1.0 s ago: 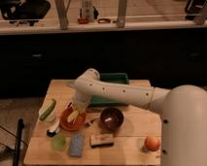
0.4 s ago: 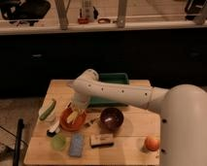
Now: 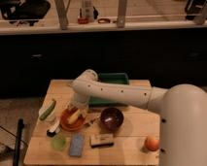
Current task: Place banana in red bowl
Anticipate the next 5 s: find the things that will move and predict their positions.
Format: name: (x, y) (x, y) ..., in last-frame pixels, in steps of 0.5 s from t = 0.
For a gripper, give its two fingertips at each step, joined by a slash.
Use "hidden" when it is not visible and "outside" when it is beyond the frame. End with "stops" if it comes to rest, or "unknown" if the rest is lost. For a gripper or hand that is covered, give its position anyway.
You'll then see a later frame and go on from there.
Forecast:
robot gripper: (66, 113)/(84, 118) (65, 109)/(86, 118) (65, 108)/(87, 117) (66, 107)/(88, 115) stops

